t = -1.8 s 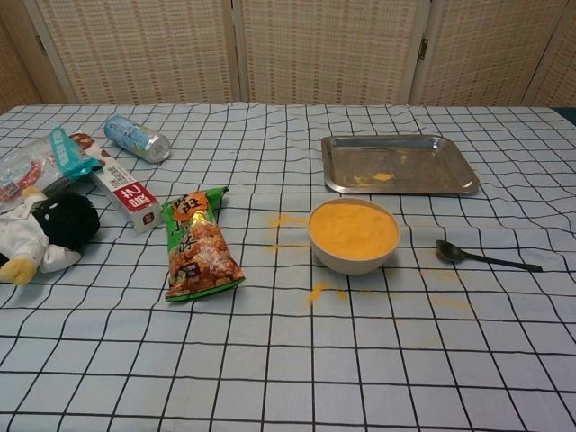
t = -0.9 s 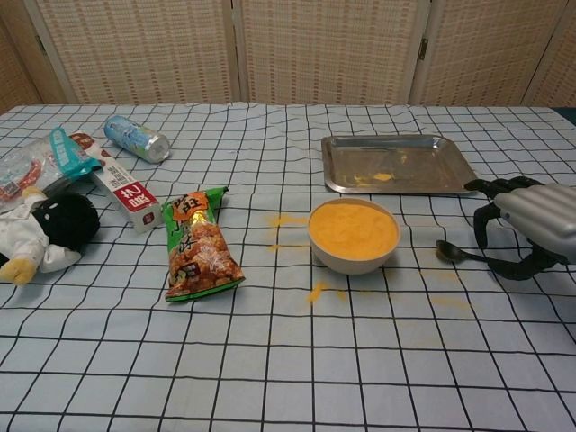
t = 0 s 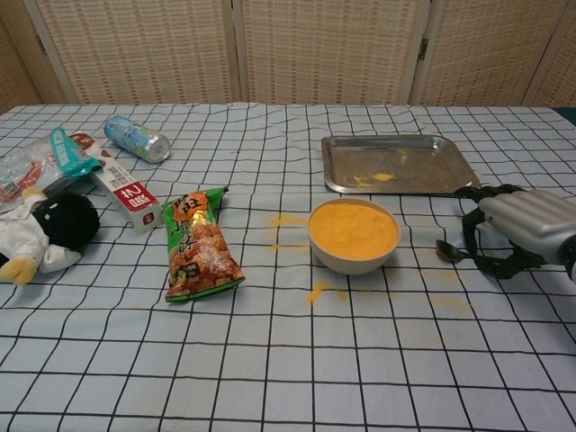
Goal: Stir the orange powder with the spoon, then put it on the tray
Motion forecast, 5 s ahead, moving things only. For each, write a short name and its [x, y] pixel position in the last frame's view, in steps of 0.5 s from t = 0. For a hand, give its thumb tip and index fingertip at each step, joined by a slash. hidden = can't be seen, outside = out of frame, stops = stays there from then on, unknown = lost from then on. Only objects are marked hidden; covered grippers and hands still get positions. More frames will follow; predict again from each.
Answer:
black spoon: [484, 258] [485, 256] [469, 201] [417, 213] [376, 222] [376, 222] [378, 223] [376, 223] [376, 223] [375, 220] [370, 213]
robot hand: [475, 260]/[473, 254] [473, 257]/[474, 251] [457, 203]/[457, 195] [414, 211]/[411, 202] [383, 218]/[374, 205] [407, 203]/[397, 192] [415, 201]/[411, 195] stops

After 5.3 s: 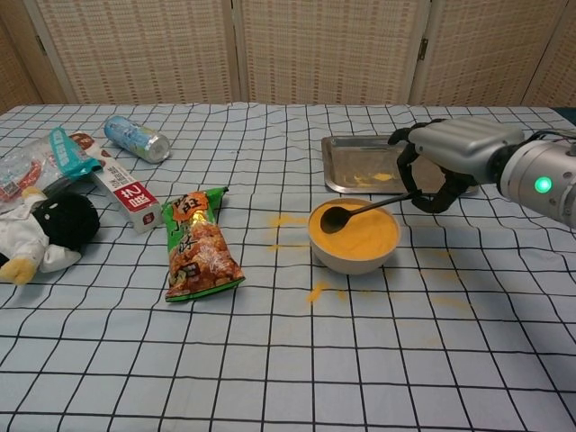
black spoon: [366, 209] [366, 194] [374, 202] [377, 208] [373, 200] [377, 211] [380, 205] [393, 214] [391, 222] [382, 210] [381, 211]
robot hand: [414, 200]/[414, 193] [414, 182]/[414, 175] [421, 190]/[420, 182] [427, 199]/[425, 191] [422, 189]/[422, 182] [427, 203]/[426, 195] [432, 198]/[431, 190] [444, 206]/[443, 198] [439, 212]/[438, 203] [431, 201]/[430, 193] [429, 203]/[429, 194]

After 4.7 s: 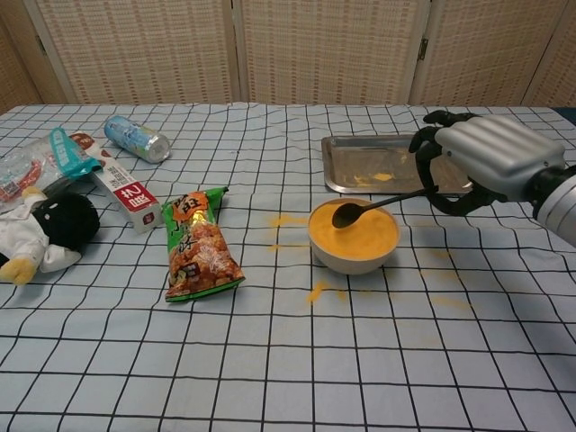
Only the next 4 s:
black spoon: [381, 204] [381, 216] [378, 222] [368, 203] [376, 196] [378, 209] [384, 183] [393, 158] [393, 172]
robot hand: [430, 196]/[430, 188] [429, 207]/[428, 199] [425, 212]/[424, 204] [417, 197]/[416, 189] [425, 191]/[424, 184] [429, 206]/[428, 198] [435, 179]/[435, 172] [438, 157]/[436, 146] [425, 164]/[414, 139]

